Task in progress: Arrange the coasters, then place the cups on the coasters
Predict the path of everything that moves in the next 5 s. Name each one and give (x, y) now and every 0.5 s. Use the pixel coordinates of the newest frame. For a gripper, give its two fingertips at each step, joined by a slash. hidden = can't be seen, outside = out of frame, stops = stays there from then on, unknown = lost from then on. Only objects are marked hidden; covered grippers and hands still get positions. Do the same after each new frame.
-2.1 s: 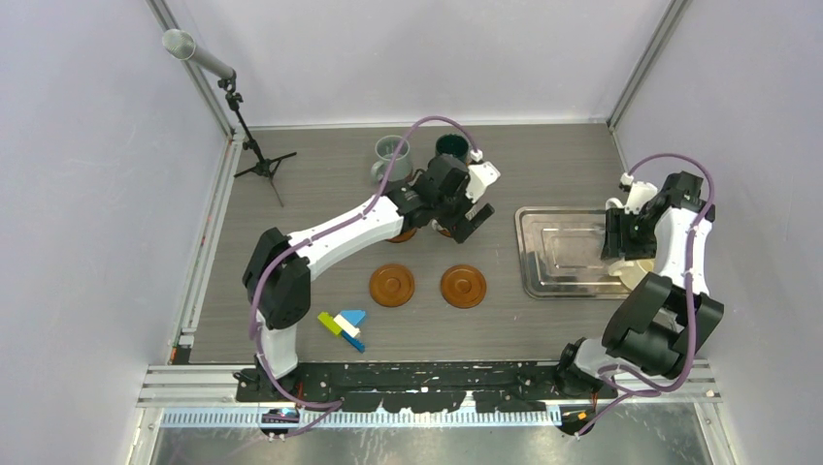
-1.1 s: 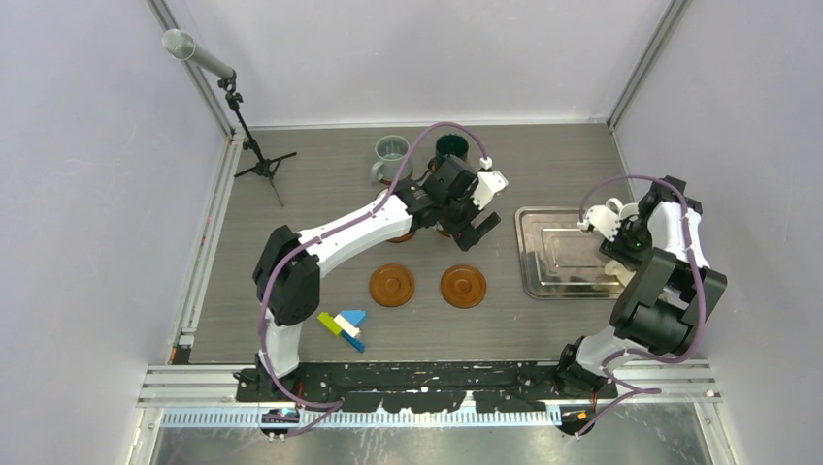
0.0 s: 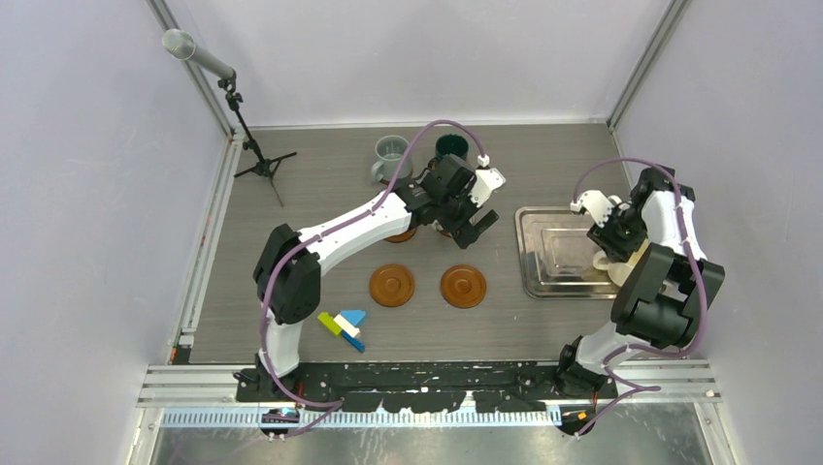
cream mug: (622, 267) (622, 270) (620, 267) (605, 262) (581, 257) (569, 256) stops
robot's left gripper: (452, 209)/(475, 239) (452, 209)/(475, 238) (451, 210)/(474, 238) (449, 209)/(472, 237) (447, 209)/(471, 234) (446, 204)/(472, 227) (502, 195)/(513, 226) (532, 229)/(533, 264) (545, 238)/(545, 268) (546, 258)/(546, 271) (551, 257)/(552, 264)
robot's right gripper: (610, 259)/(618, 247) (612, 267)/(623, 247) (601, 264)/(609, 244) (595, 253)/(596, 248) (558, 250)/(559, 244) (541, 249)/(546, 230) (589, 216)/(611, 206) (616, 218)/(638, 220) stops

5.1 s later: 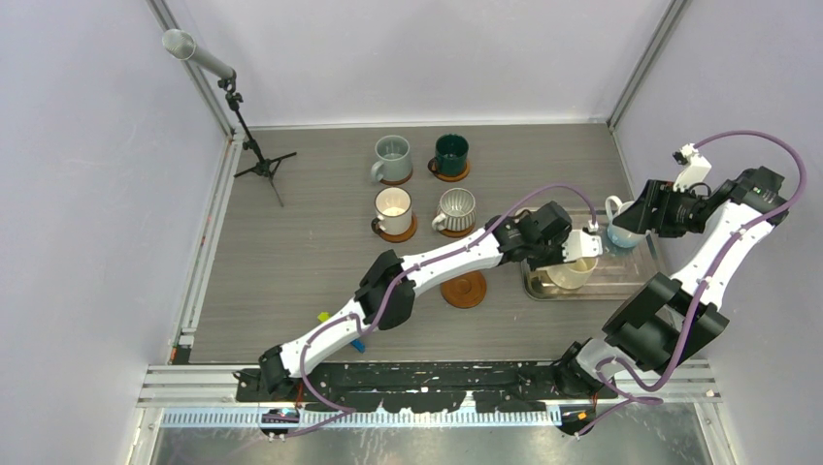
cream mug: (568, 262) (556, 259) (540, 225) (475, 234) (424, 254) (391, 275) stops
robot's left gripper: (551, 257)/(552, 264) (539, 251)/(542, 257) (524, 223)/(527, 229) (464, 229)/(468, 234) (401, 255)/(404, 261) (371, 272)/(375, 278) (370, 272)/(374, 278) (370, 275)/(375, 283) (368, 278)/(373, 288) (364, 276)/(375, 296) (356, 229)/(379, 254)
robot's right gripper: (616, 221)/(637, 222) (619, 213)/(640, 215) (618, 212)/(639, 215) (593, 212)/(612, 214) (566, 210)/(585, 213) (555, 209)/(575, 211) (551, 211)/(572, 214) (552, 211)/(573, 214) (552, 211)/(573, 214) (554, 212)/(577, 215) (588, 211)/(613, 223)

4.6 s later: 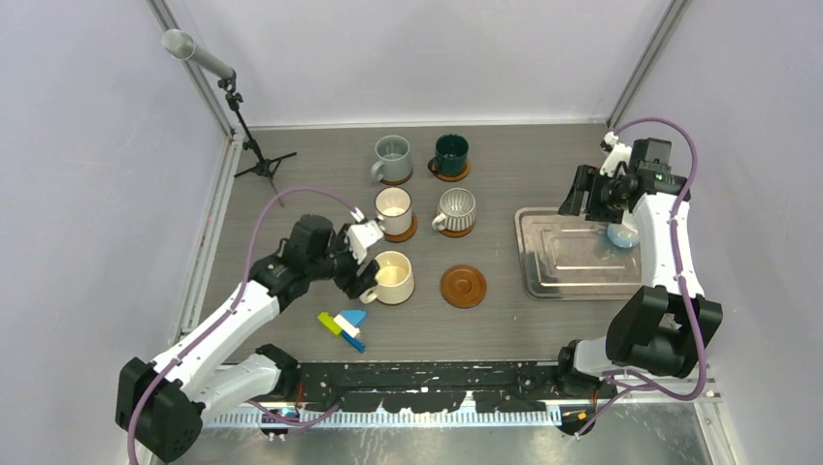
robot's left gripper: (361, 258)/(376, 282) (354, 231)/(378, 254) (354, 230)/(378, 251) (359, 233)/(382, 255) stops
robot's right gripper: (561, 211)/(586, 217) (592, 216)/(617, 228) (596, 219)/(620, 231) (596, 173)/(625, 178) (585, 194)/(612, 197) (577, 206)/(601, 207) (584, 219)/(604, 213) (600, 222)/(615, 205) (599, 232)/(605, 221) (599, 239)/(601, 234) (586, 230)/(587, 226)

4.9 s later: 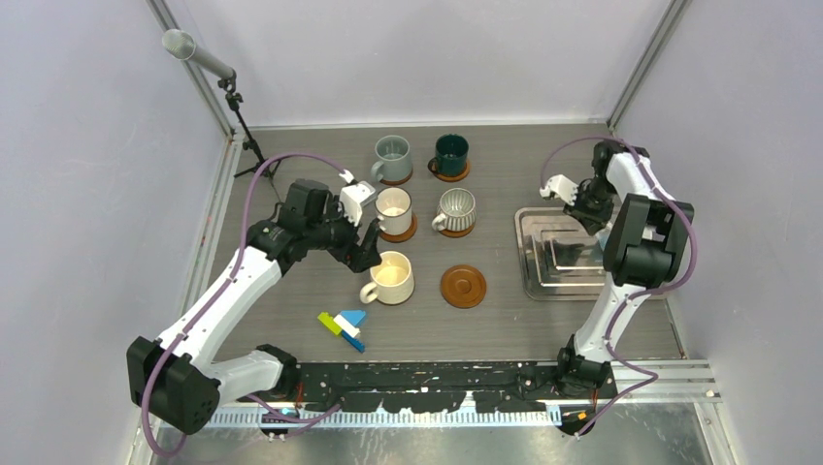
light blue mug: (616, 232) (580, 226) (520, 240) (482, 254) (467, 268) (466, 273) stops
robot's left gripper: (358, 239)/(380, 259) (353, 239)/(379, 260) (341, 233)/(368, 249) (336, 231)/(364, 243) (336, 233)/(364, 243) (335, 233)/(363, 243) (335, 232)/(363, 243) (335, 232)/(363, 243) (335, 233)/(363, 244) (329, 233)/(358, 245) (325, 229)/(355, 243)
robot's right gripper: (590, 232)/(591, 228) (553, 226)/(553, 221) (494, 245)/(493, 239) (460, 267)/(457, 262) (446, 283)/(443, 278) (445, 290)/(442, 285) (444, 295)/(441, 290) (447, 302)/(440, 292) (442, 302)/(434, 288) (425, 272)/(423, 254) (515, 219)/(536, 206)

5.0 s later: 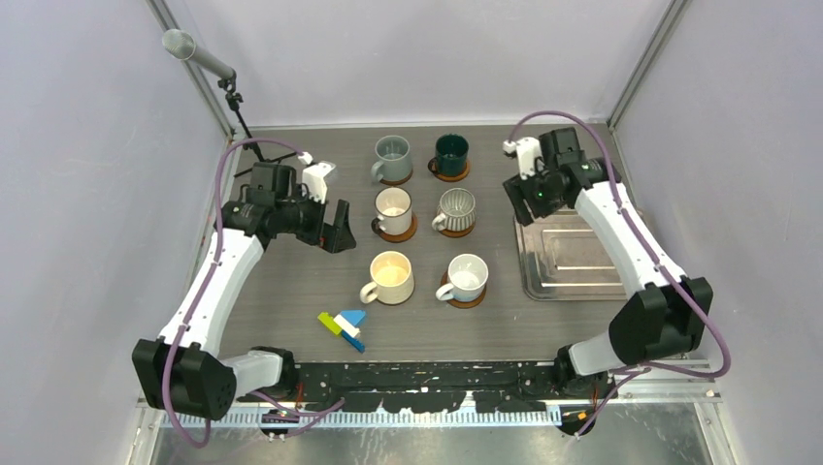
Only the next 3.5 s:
metal tray: (590, 253) (590, 253) (588, 245) (585, 237) (570, 228) (545, 222) stops
robot's right gripper: (517, 220)/(538, 207) (524, 253)/(540, 248) (519, 255)/(526, 252) (526, 256)/(529, 253) (542, 276)/(543, 272) (549, 279)/(547, 275) (555, 281)/(552, 272) (537, 253)/(539, 228)

